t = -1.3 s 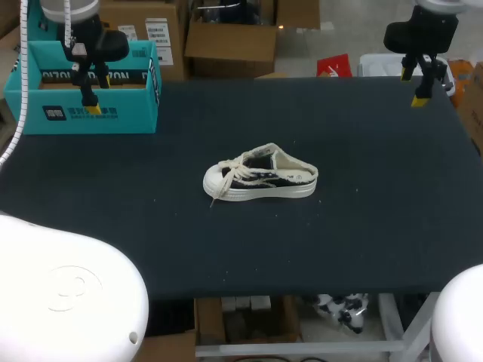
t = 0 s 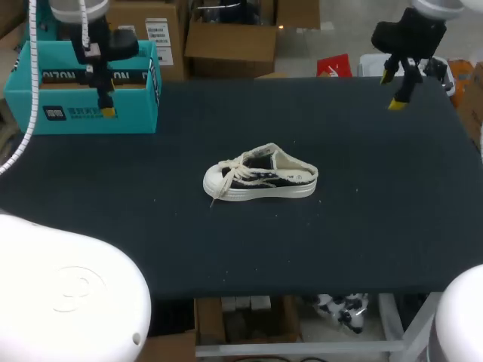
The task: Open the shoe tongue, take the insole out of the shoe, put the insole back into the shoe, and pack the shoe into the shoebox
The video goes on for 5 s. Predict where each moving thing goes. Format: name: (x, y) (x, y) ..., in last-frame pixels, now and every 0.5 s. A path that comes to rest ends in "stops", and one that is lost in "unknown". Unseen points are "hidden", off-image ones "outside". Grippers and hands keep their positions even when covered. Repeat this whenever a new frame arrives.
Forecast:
robot's left gripper: (112, 98) (133, 114) (139, 118) (173, 130) (186, 139) (200, 140) (207, 141) (212, 141) (214, 142) (227, 142) (257, 151)
robot's right gripper: (388, 93) (355, 128) (352, 136) (335, 158) (320, 170) (313, 176) (307, 179) (306, 179) stops

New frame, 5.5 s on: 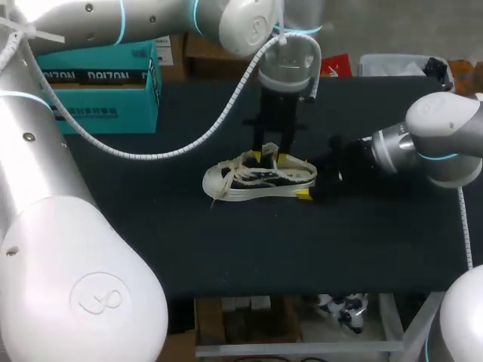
robot's left gripper: (268, 155) (260, 148) (224, 152) (219, 145) (229, 127) (234, 126) (255, 144) (264, 163) (263, 176) (261, 184) (263, 186)

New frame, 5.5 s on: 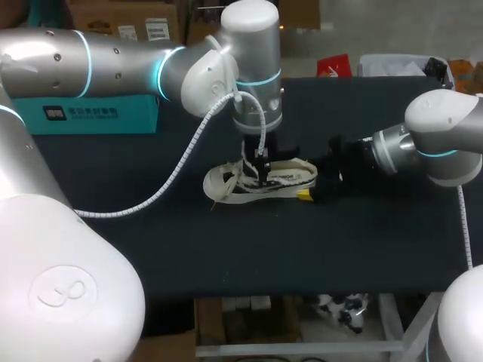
blue and white insole: (260, 180) (261, 179) (261, 177) (261, 175) (262, 174) (262, 170) (266, 169) (272, 173) stops
robot's left gripper: (265, 185) (267, 180) (268, 172) (266, 171) (268, 168) (269, 157) (271, 153) (282, 158) (294, 168) (303, 169) (303, 162)

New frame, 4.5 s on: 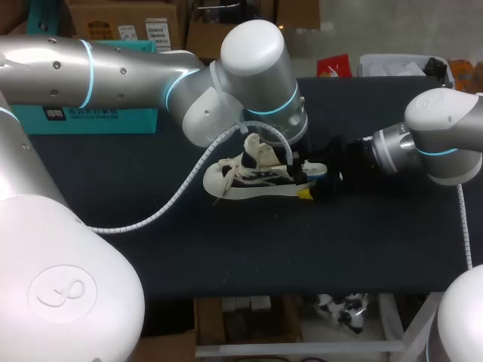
blue and white insole: (272, 173) (272, 170) (272, 167) (276, 160) (288, 147) (289, 133) (267, 120) (245, 106) (210, 121) (175, 135) (152, 146)
robot's left gripper: (303, 169) (303, 162) (300, 160) (301, 153) (313, 134) (323, 115) (282, 105) (260, 83) (228, 93) (186, 109) (161, 122)
robot's right gripper: (303, 180) (303, 180) (303, 180) (303, 180) (308, 178) (333, 168) (329, 137) (322, 129) (306, 128) (285, 137) (274, 145)

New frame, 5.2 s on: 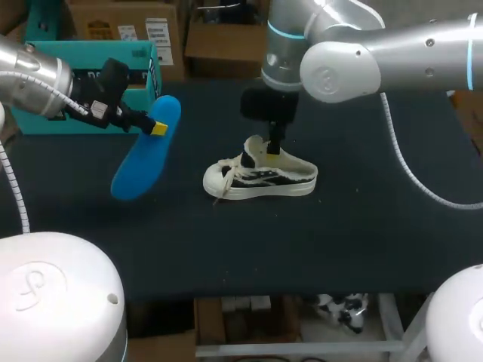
black and white canvas shoe: (260, 173) (260, 173) (256, 171) (254, 172) (262, 176) (271, 177) (273, 178) stops
blue and white insole: (146, 150) (143, 152) (154, 138) (171, 111) (183, 100) (192, 99) (199, 97) (202, 95) (217, 103) (237, 107) (244, 101)
robot's left gripper: (158, 125) (155, 128) (164, 113) (183, 86) (193, 77) (201, 76) (208, 76) (212, 70) (224, 86) (239, 80) (243, 63)
robot's right gripper: (273, 146) (270, 149) (266, 147) (266, 153) (276, 159) (287, 161) (292, 156) (300, 152) (317, 152) (332, 149) (336, 157)

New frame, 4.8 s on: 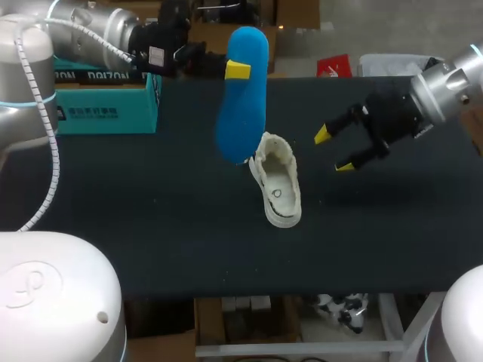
blue and white insole: (243, 98) (245, 107) (248, 115) (250, 124) (264, 137) (278, 150) (288, 159) (293, 164) (298, 170) (303, 183) (303, 188)
robot's left gripper: (243, 66) (245, 71) (239, 86) (243, 88) (262, 117) (279, 143) (288, 153) (294, 157) (296, 161) (270, 143) (251, 141)
robot's right gripper: (333, 154) (339, 168) (340, 168) (341, 171) (331, 174) (319, 179) (302, 183) (297, 184) (299, 188) (307, 192) (302, 190)

